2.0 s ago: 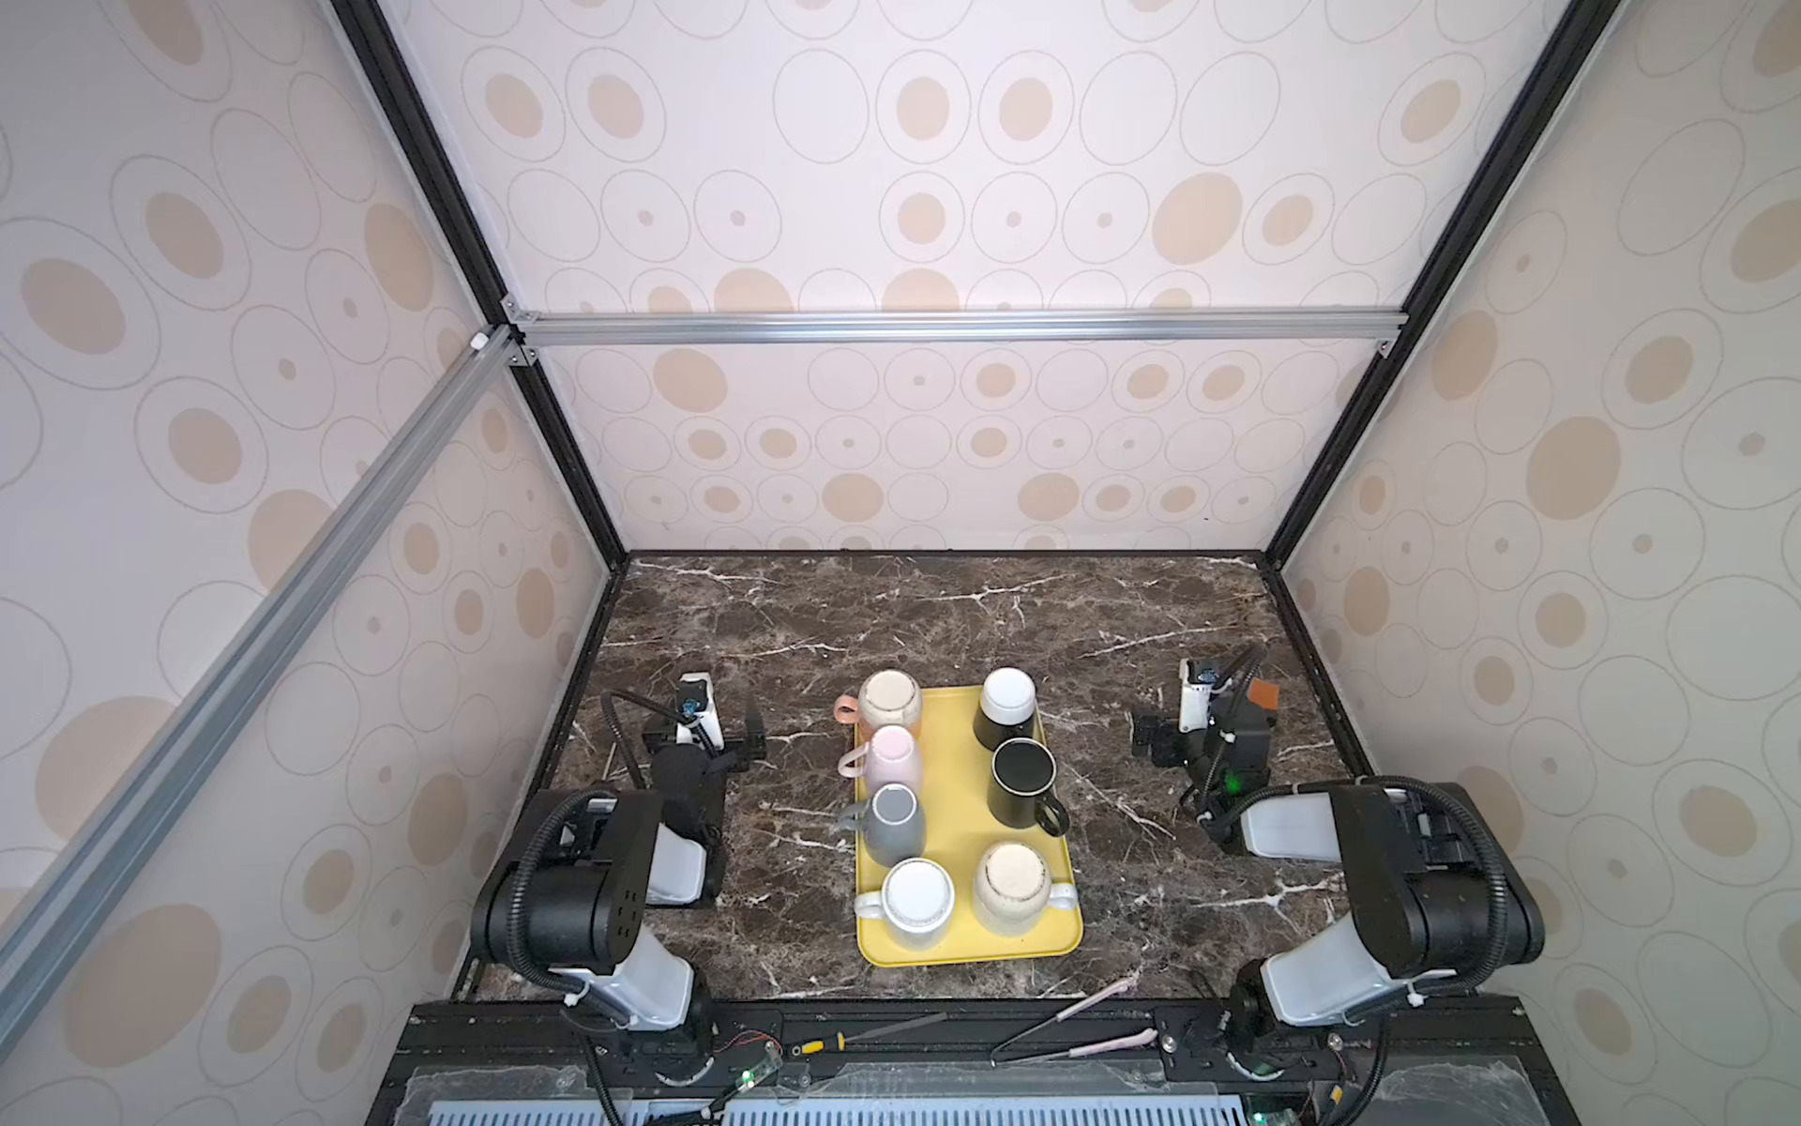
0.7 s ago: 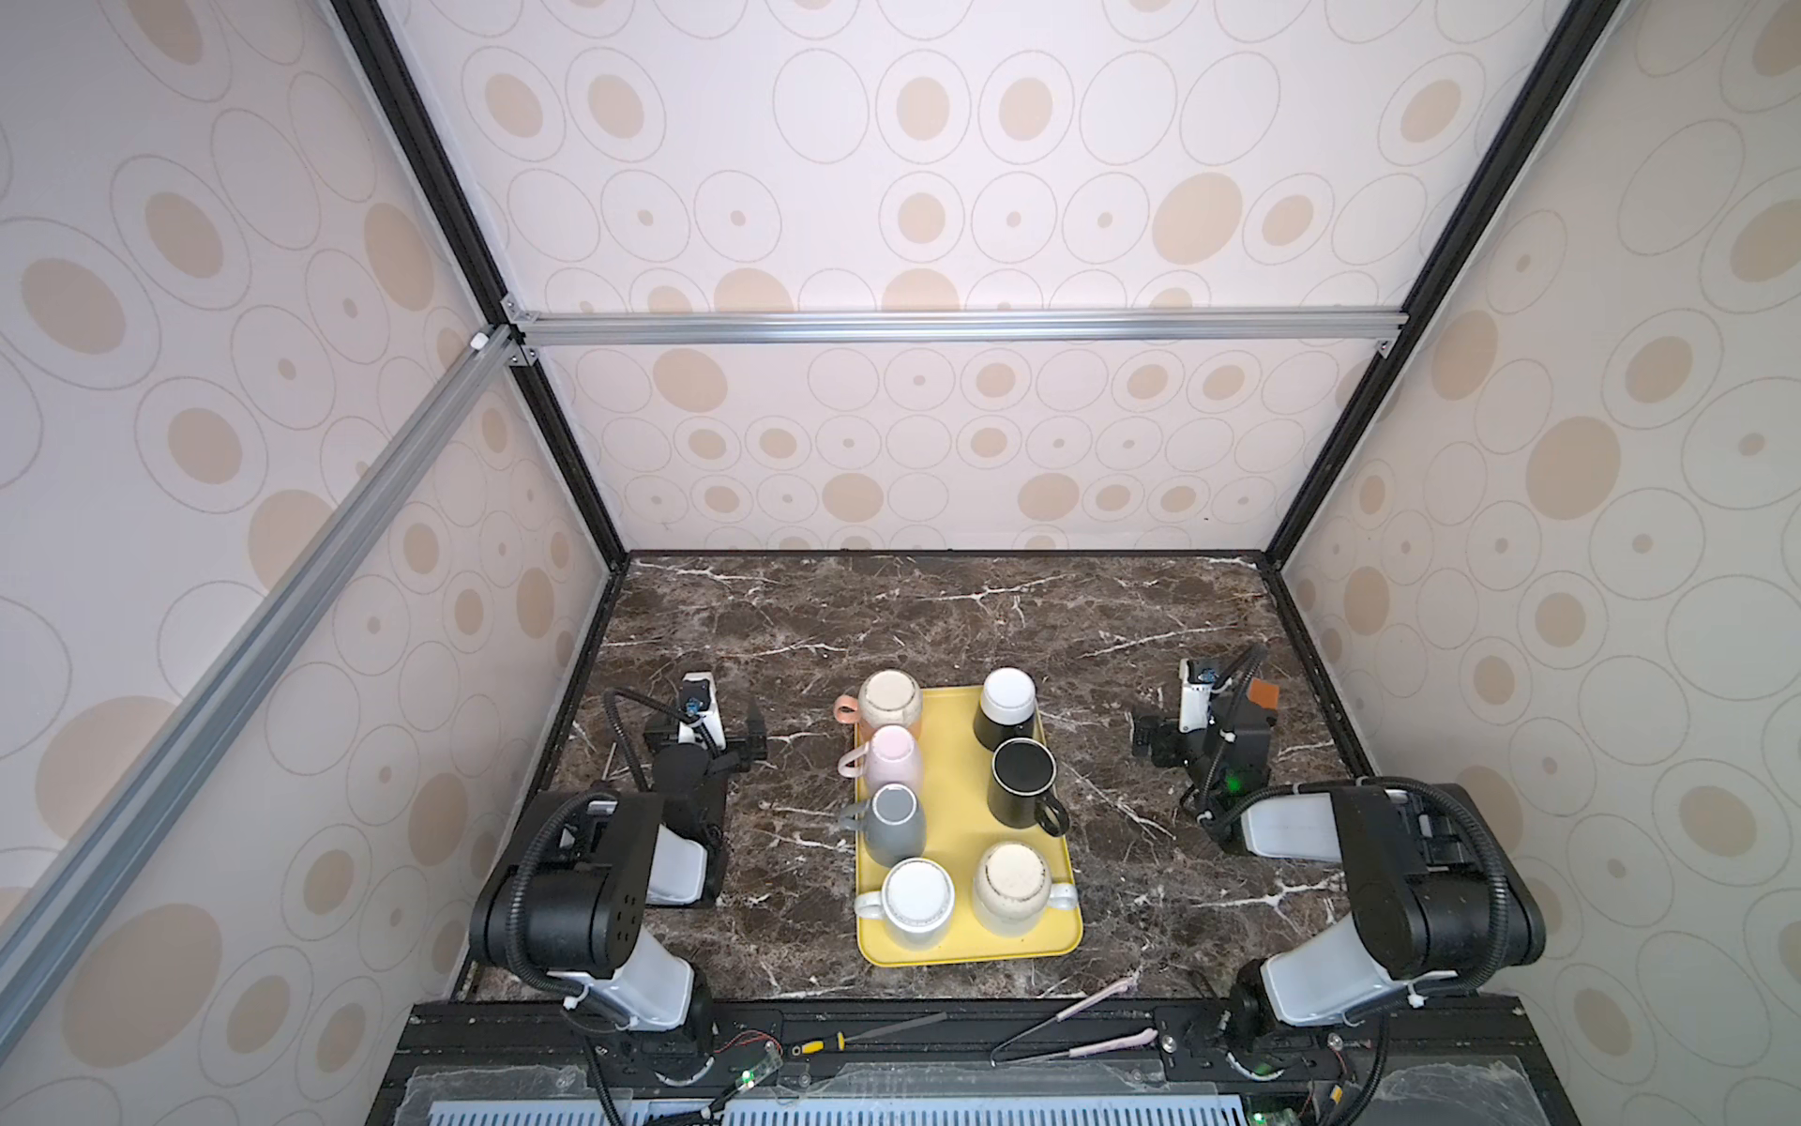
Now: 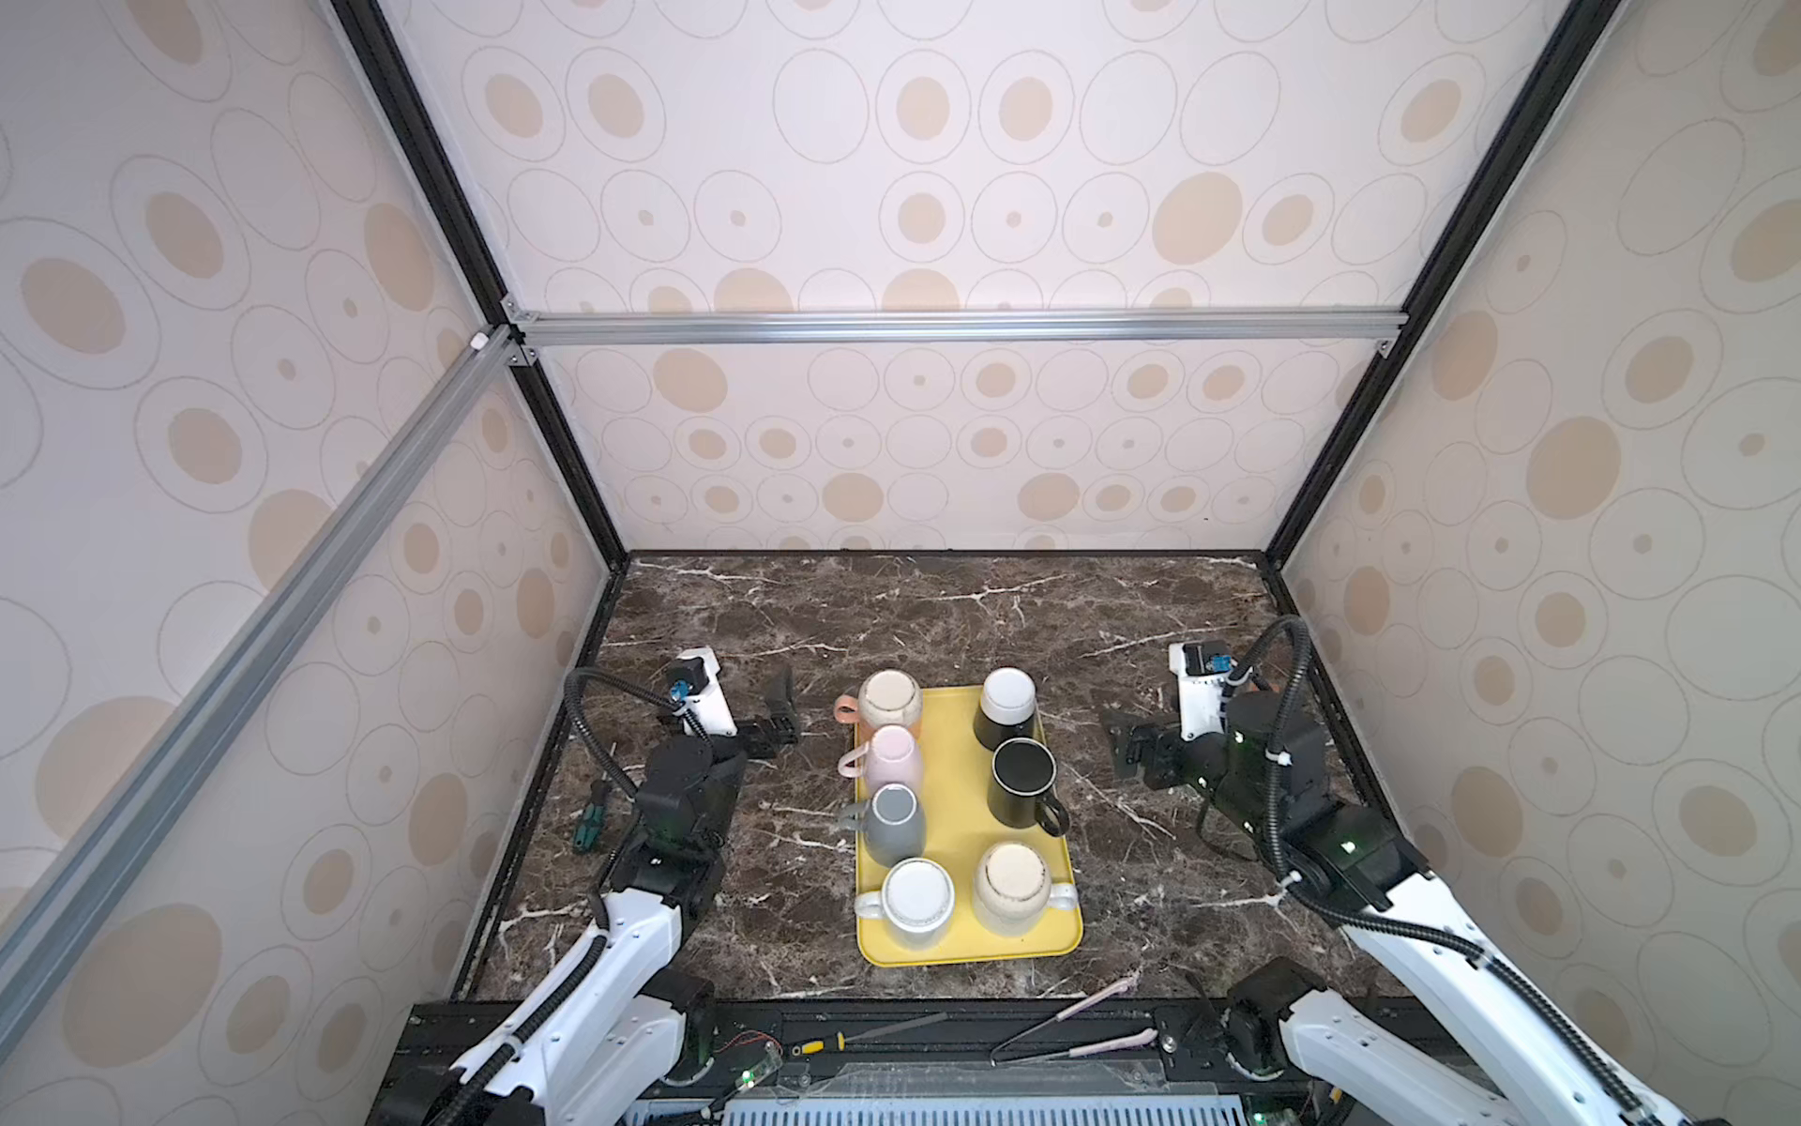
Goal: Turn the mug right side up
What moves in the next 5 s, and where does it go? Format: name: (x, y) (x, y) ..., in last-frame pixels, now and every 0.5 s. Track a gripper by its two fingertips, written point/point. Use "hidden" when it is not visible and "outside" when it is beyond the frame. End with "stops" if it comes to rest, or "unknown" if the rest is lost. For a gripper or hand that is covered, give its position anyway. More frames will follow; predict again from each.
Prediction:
cream speckled mug: (1013, 887) (1013, 887) (1013, 887) (1013, 887) (1013, 887) (1013, 887) (1013, 887) (1011, 887) (1007, 883) (1009, 879) (1006, 848)
robot's right gripper: (1105, 711)/(1171, 699) (1052, 804)/(1091, 750) (1075, 889)/(1080, 826) (1072, 904)/(1073, 854) (1068, 909)/(1068, 872) (1062, 908)/(1062, 875) (1057, 909)/(1057, 879) (1057, 908)/(1057, 889) (1055, 905)/(1056, 887) (1052, 896)/(1053, 886) (1052, 874)/(1054, 864)

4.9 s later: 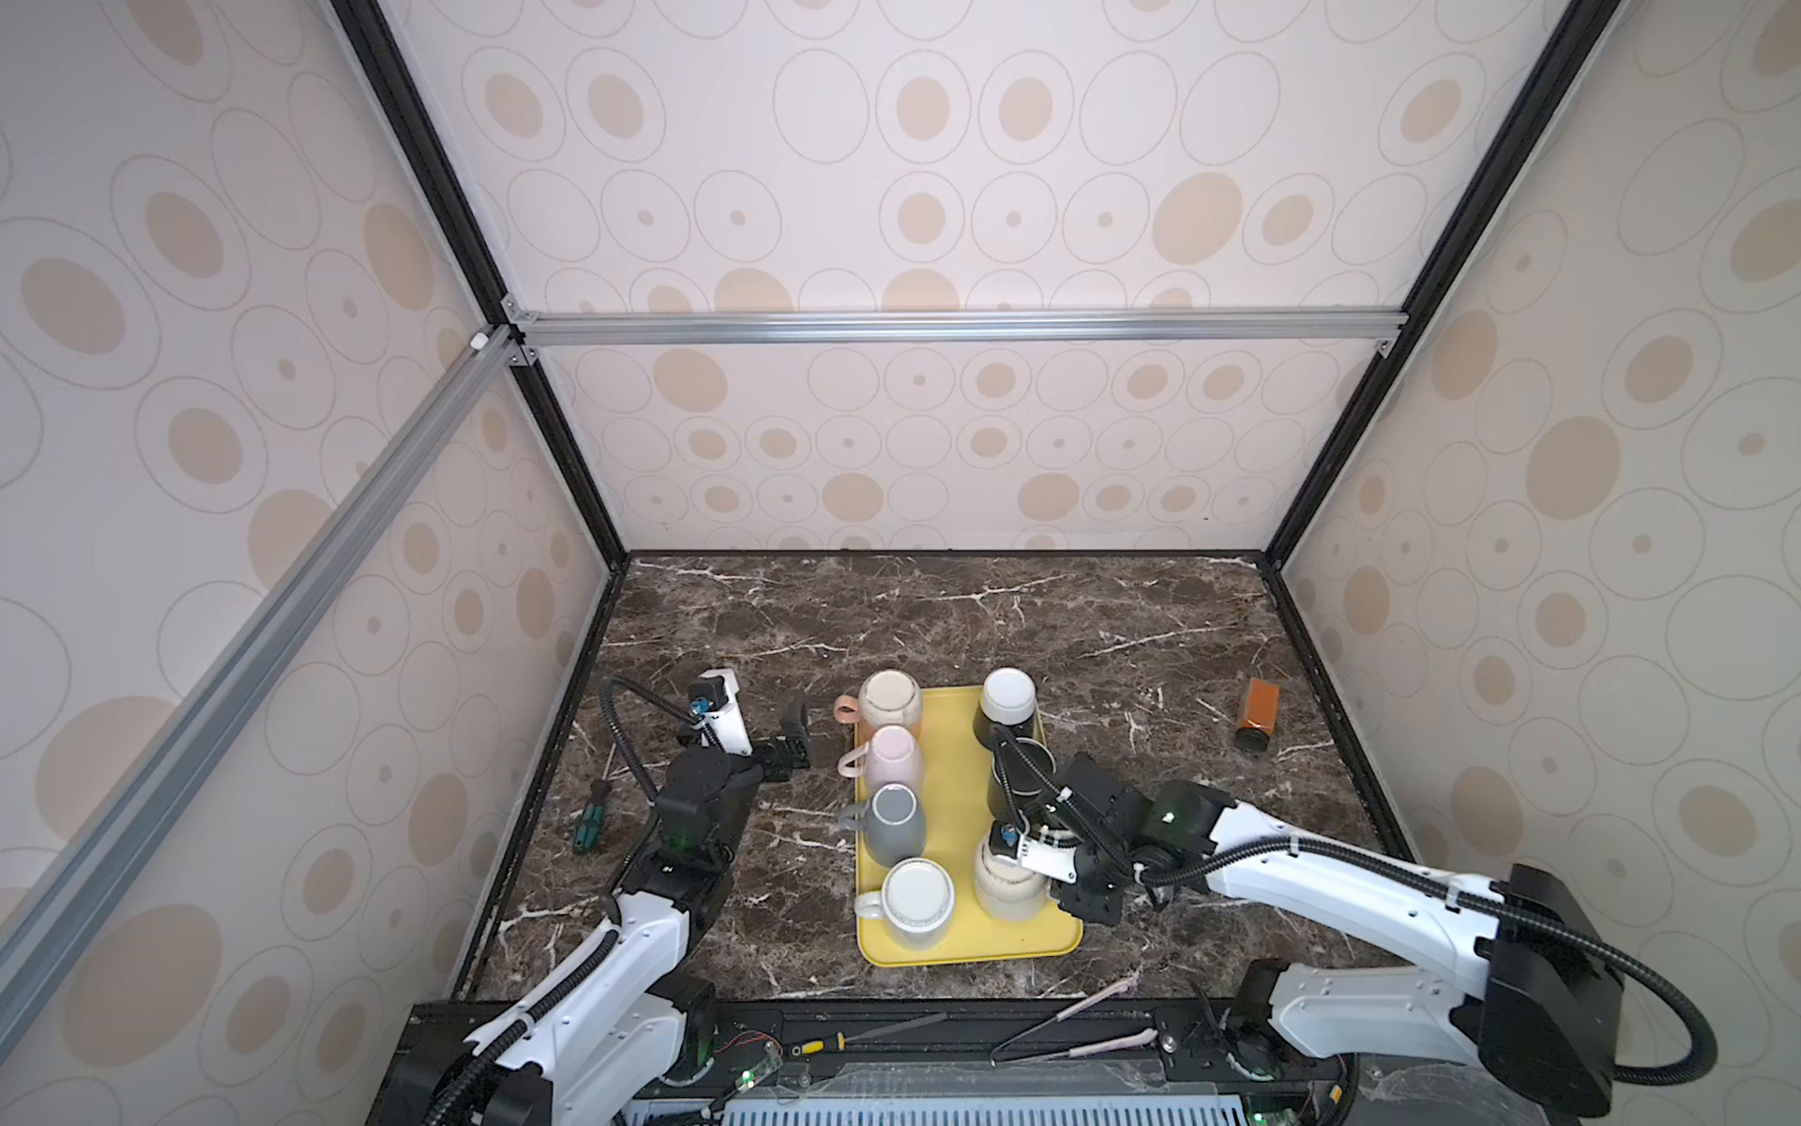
cream speckled mug: (1013, 873) (988, 780) (962, 660) (941, 612) (921, 595) (902, 600) (894, 603) (890, 605) (894, 607) (898, 608) (843, 591)
robot's left gripper: (737, 701)/(805, 695) (747, 687)/(814, 684) (804, 666)/(847, 668) (850, 661)/(869, 676) (875, 661)/(880, 674) (887, 667)/(890, 673) (890, 666)/(892, 671) (893, 666)/(894, 669) (894, 665)/(894, 666) (894, 662)/(895, 663) (851, 626)/(853, 625)
robot's right gripper: (1056, 891)/(1057, 881) (1028, 813)/(1032, 804) (982, 703)/(989, 697) (958, 649)/(963, 646) (929, 651)/(932, 649) (913, 658)/(916, 657) (904, 660)/(907, 659) (901, 662)/(904, 661) (900, 661)/(903, 659) (890, 668)/(907, 656) (918, 661)/(952, 653)

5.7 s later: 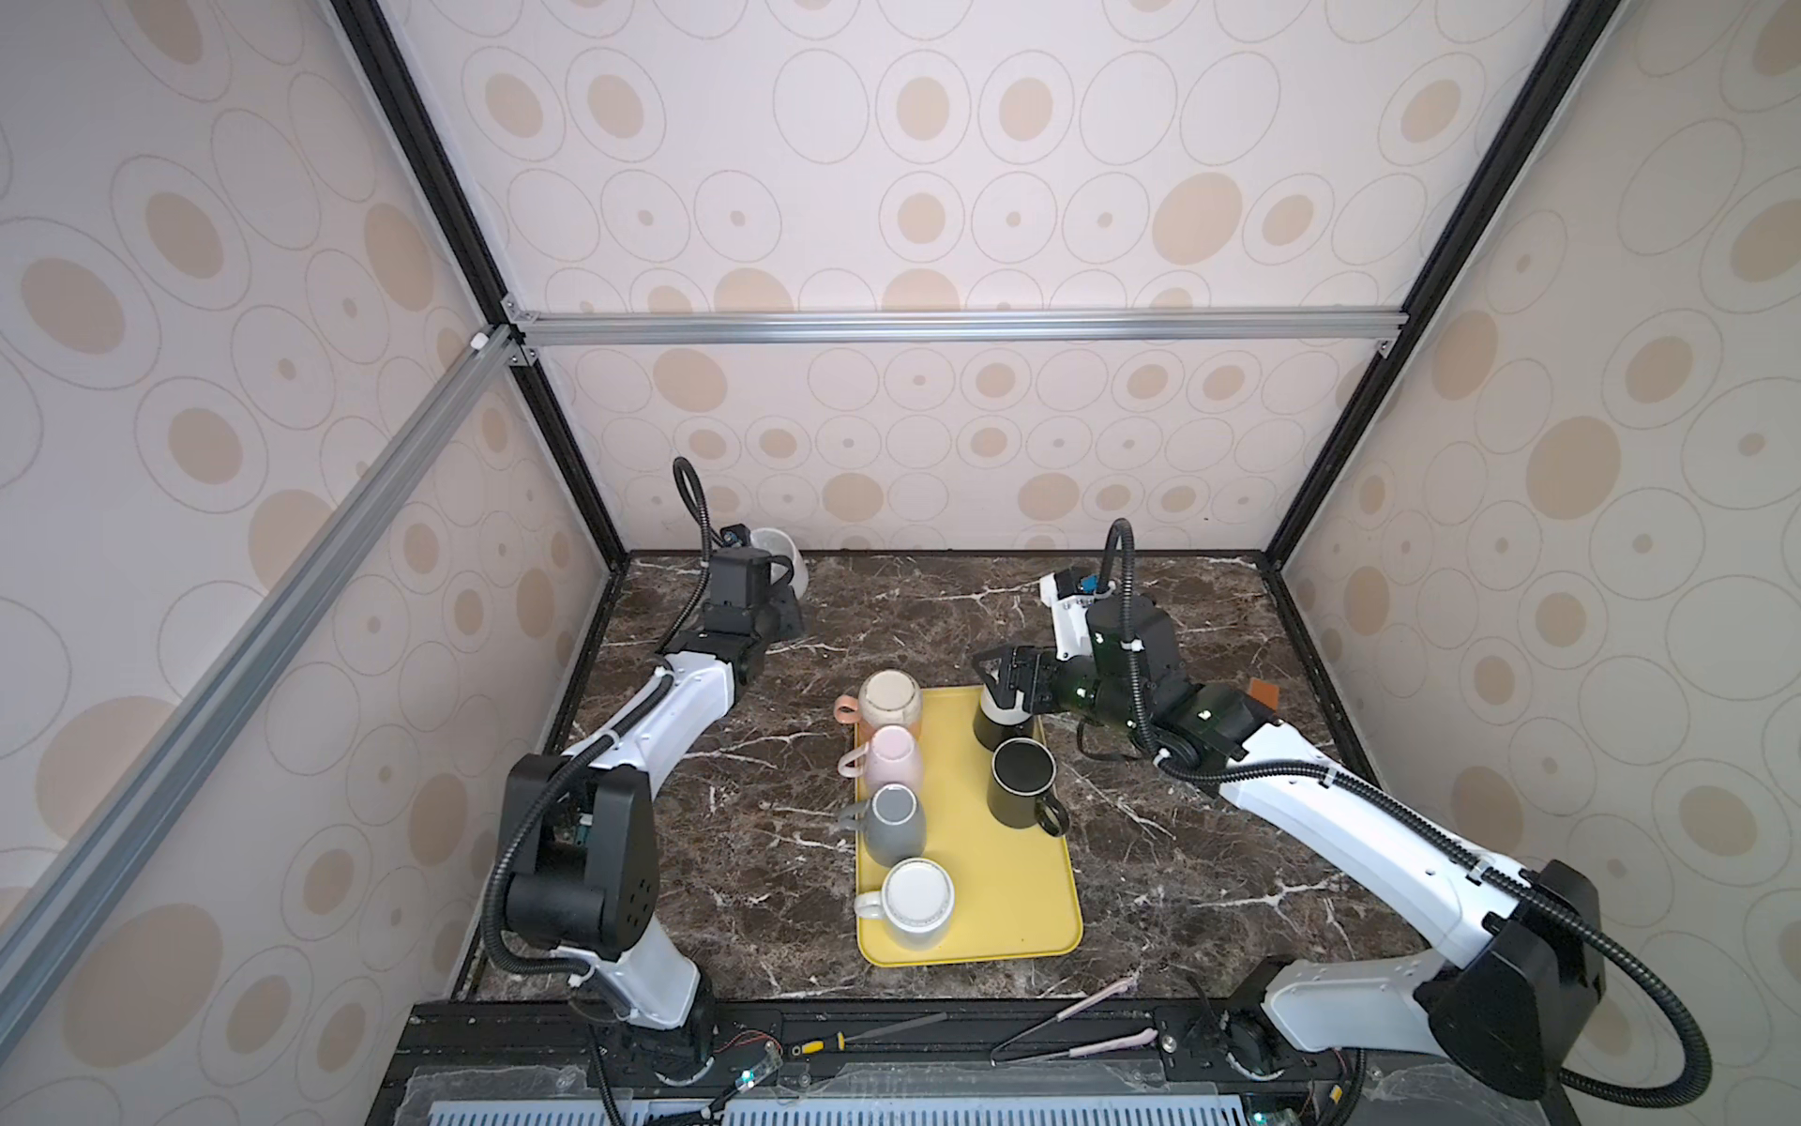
cream speckled mug: (771, 569) (720, 602) (726, 611) (731, 619) (734, 627) stops
robot's left gripper: (769, 597)/(778, 594) (721, 630)/(730, 627) (725, 638)/(735, 635) (729, 643)/(738, 640) (732, 653)/(741, 650) (732, 654)/(742, 652) (692, 625)/(757, 612) (777, 607)/(853, 626) (788, 691)/(855, 736) (830, 719)/(884, 772) (813, 683)/(879, 719)
robot's right gripper: (977, 661)/(1029, 658) (972, 665)/(1023, 662) (970, 667)/(1021, 663) (970, 669)/(1021, 665) (970, 674)/(1020, 669) (970, 675)/(1020, 670) (971, 680)/(1020, 671) (998, 716)/(1050, 678) (995, 736)/(1040, 686) (989, 744)/(1032, 692) (978, 737)/(1021, 689)

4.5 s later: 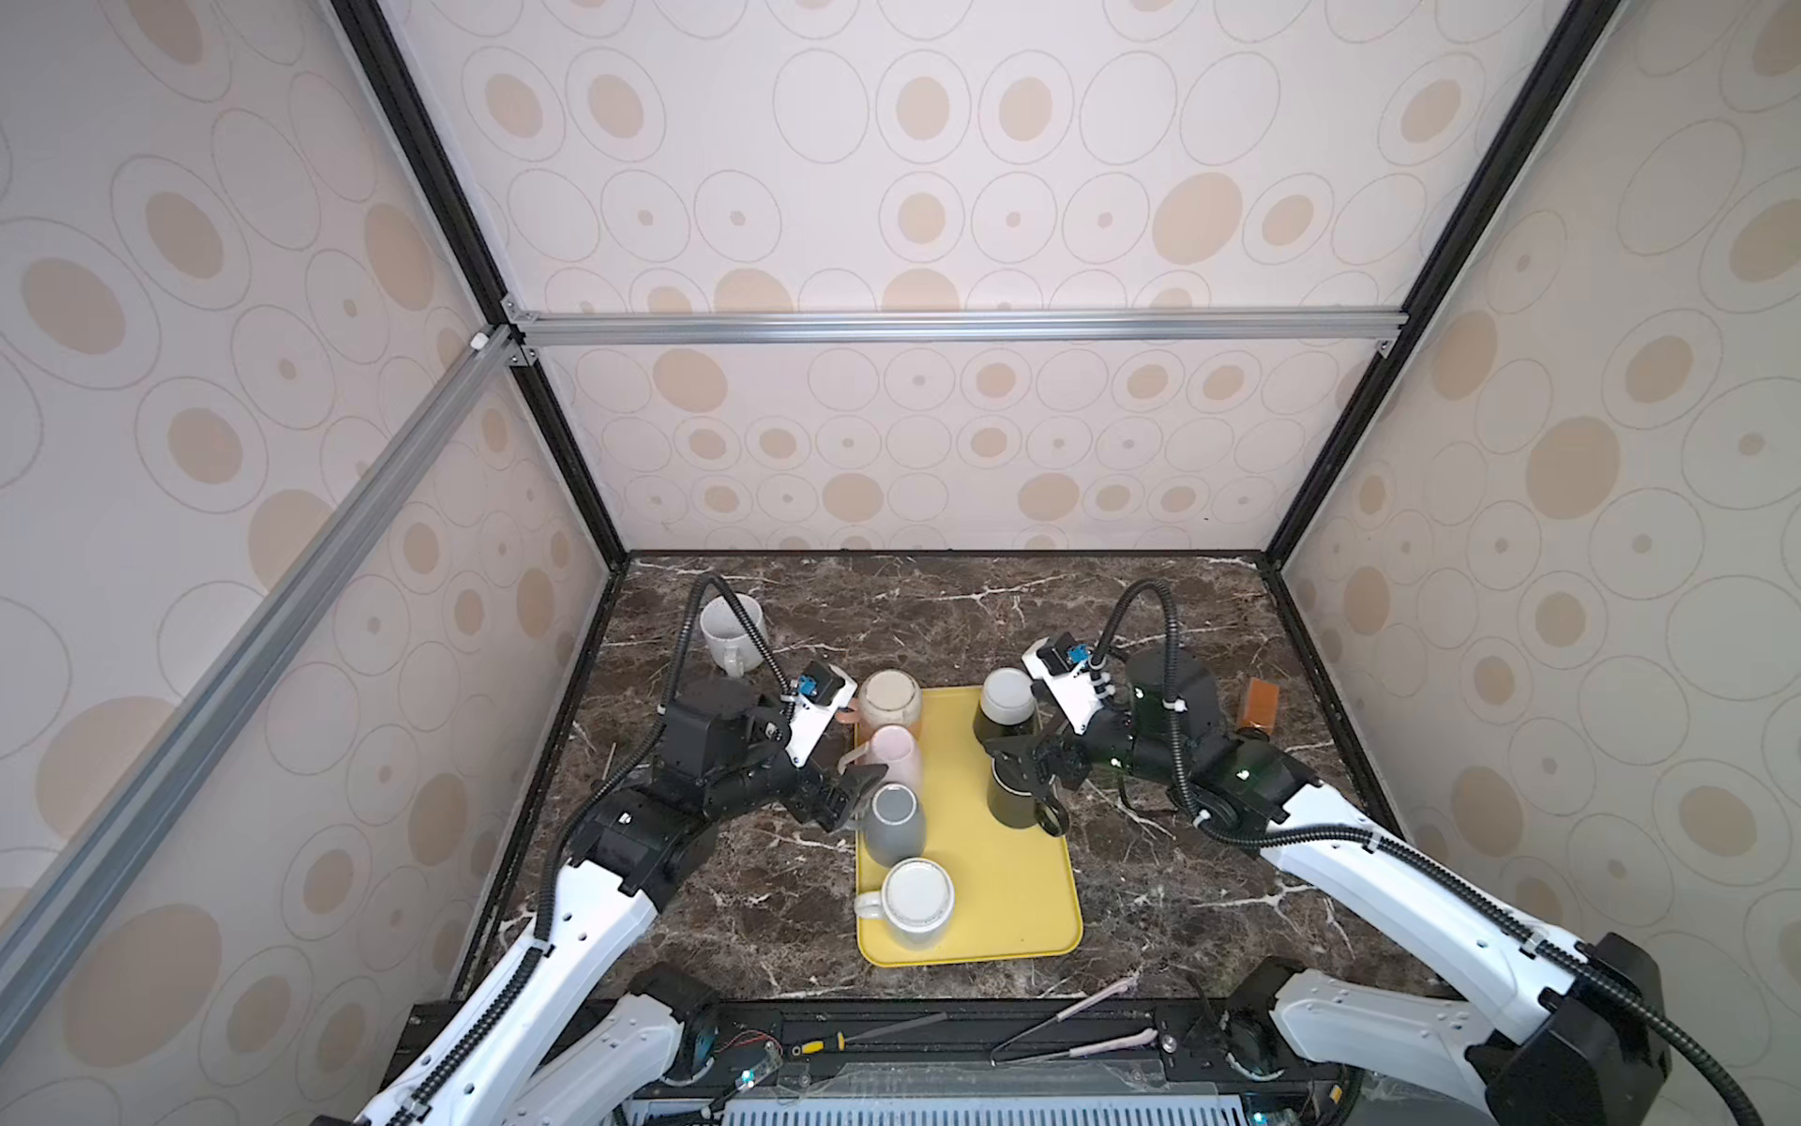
robot's left gripper: (831, 717)/(886, 770) (812, 689)/(877, 727) (850, 741)/(892, 815) (871, 811)/(893, 883) (858, 842)/(870, 908) (867, 867)/(875, 924) (880, 873)/(886, 919) (877, 881)/(883, 923) (880, 890)/(884, 921) stops

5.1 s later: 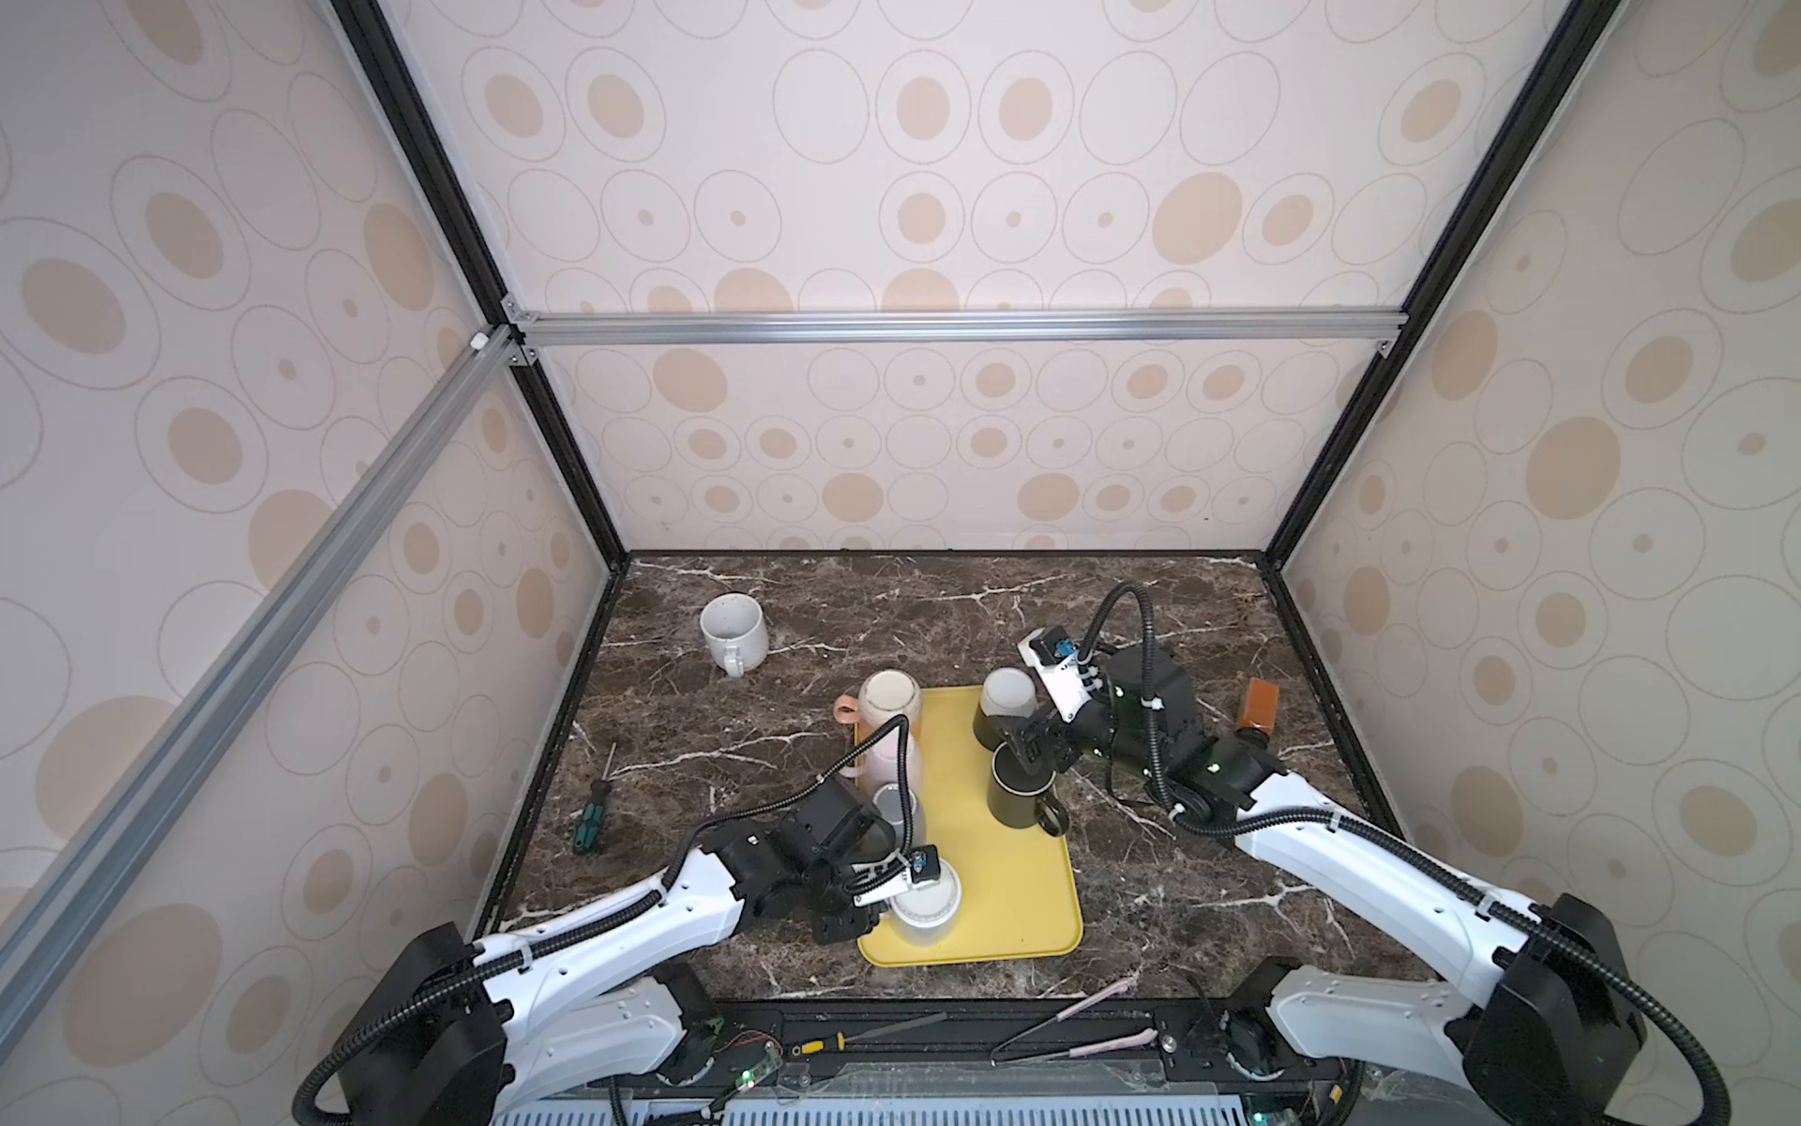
white mug with red interior: (920, 898) (920, 898) (940, 861) (988, 698) (1005, 588) (977, 532) (991, 546) (996, 549) (1001, 551) (988, 544) (970, 535)
robot's left gripper: (886, 901)/(887, 911) (886, 900)/(887, 910) (902, 861)/(903, 871) (946, 720)/(952, 728) (980, 626)/(989, 630) (969, 585)/(973, 587) (981, 597)/(983, 599) (988, 598)/(988, 599) (997, 603)/(997, 605) (998, 604)/(998, 605) (969, 590)/(977, 592)
robot's right gripper: (993, 718)/(1040, 674) (994, 718)/(1040, 679) (998, 711)/(1045, 675) (1057, 645)/(1116, 622) (1071, 643)/(1124, 623) (1067, 624)/(1090, 608) (1041, 618)/(1043, 608) (1020, 619)/(1024, 613) (1010, 608)/(1013, 602) (1004, 604)/(1005, 602) (991, 596)/(992, 595)

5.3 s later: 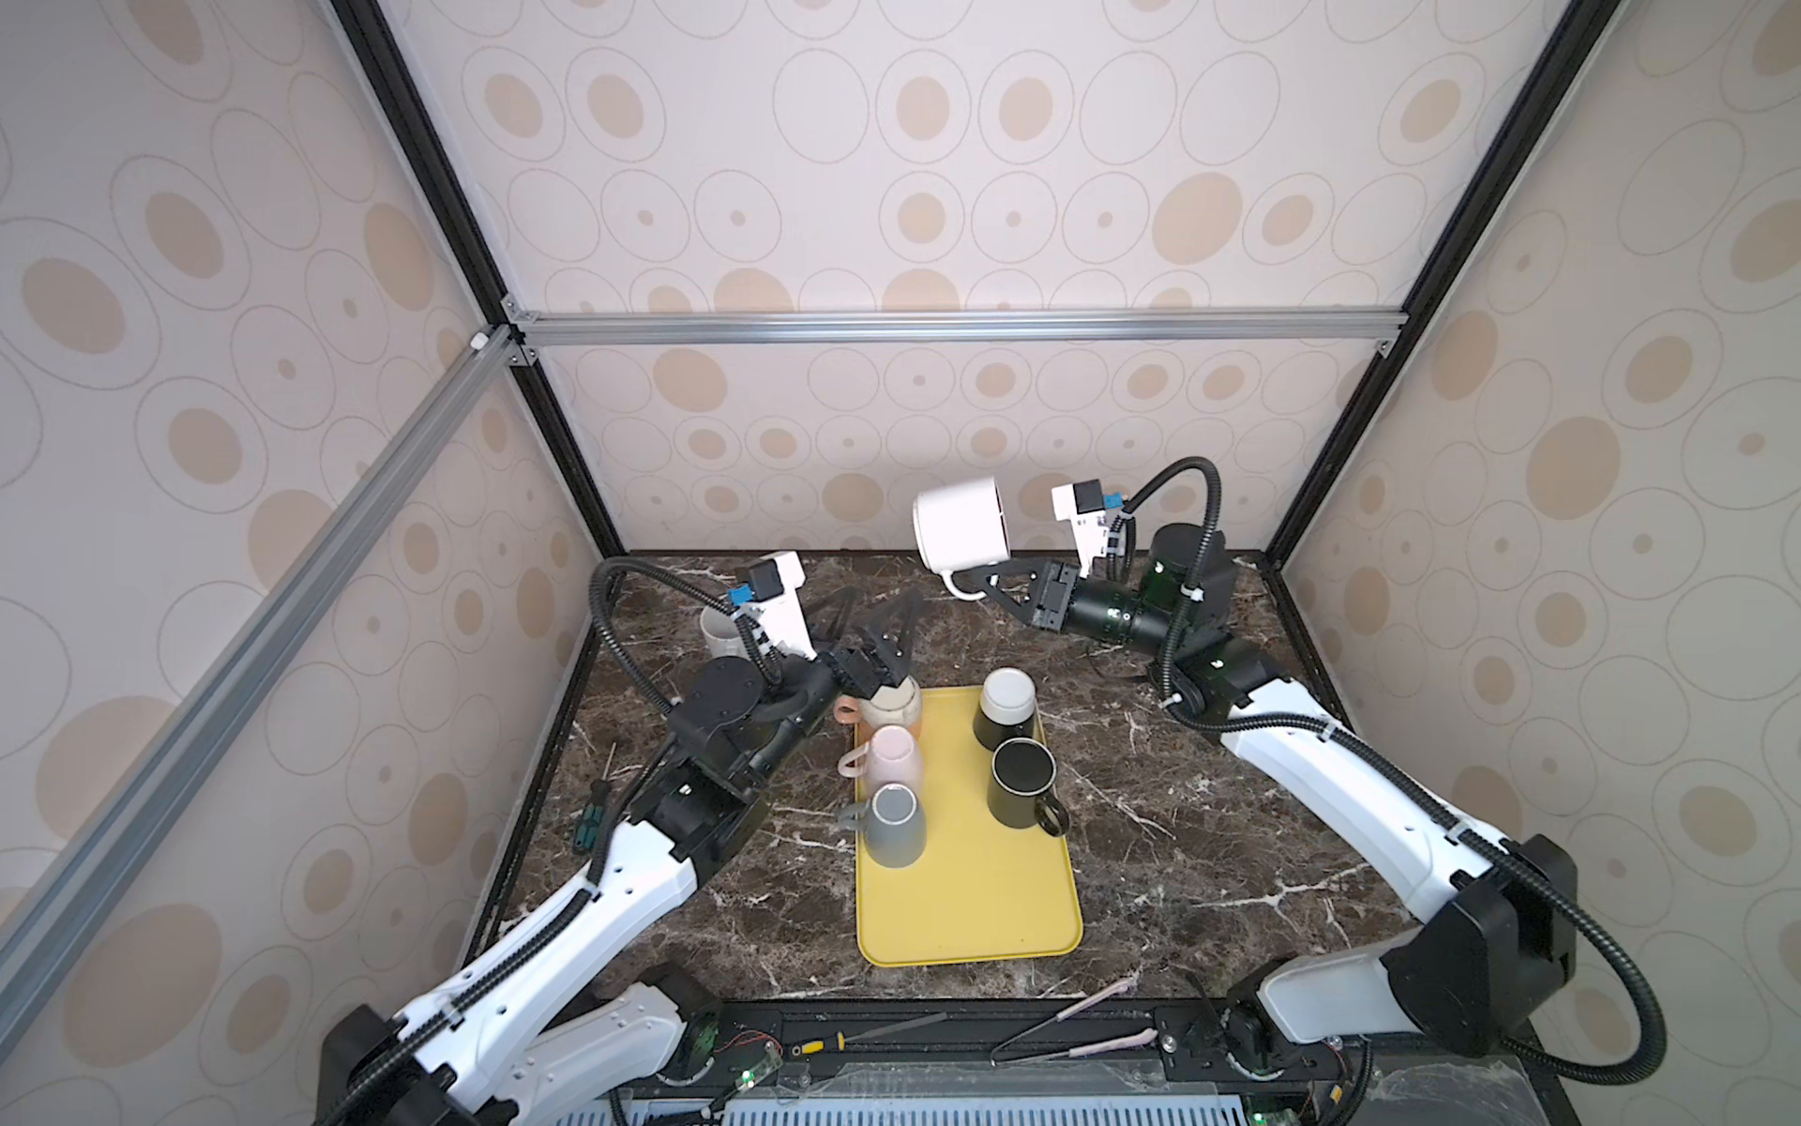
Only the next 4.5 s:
white mug with red interior: (960, 529) (894, 514) (848, 546) (824, 594) (816, 614) (816, 625) (819, 624) (835, 621) (851, 619) (867, 616)
robot's left gripper: (862, 592)/(916, 593) (729, 637)/(800, 609) (653, 659)/(729, 618) (663, 669)/(734, 629) (673, 681)/(741, 644) (677, 682)/(745, 645) (686, 685)/(753, 650) stops
robot's right gripper: (974, 578)/(976, 579) (907, 550)/(915, 550) (858, 579)/(866, 577) (831, 622)/(839, 621) (818, 630)/(826, 629) (817, 647)/(825, 646) (813, 646)/(821, 645) (823, 645)/(831, 644) (856, 643)/(864, 641) (870, 635)/(877, 633)

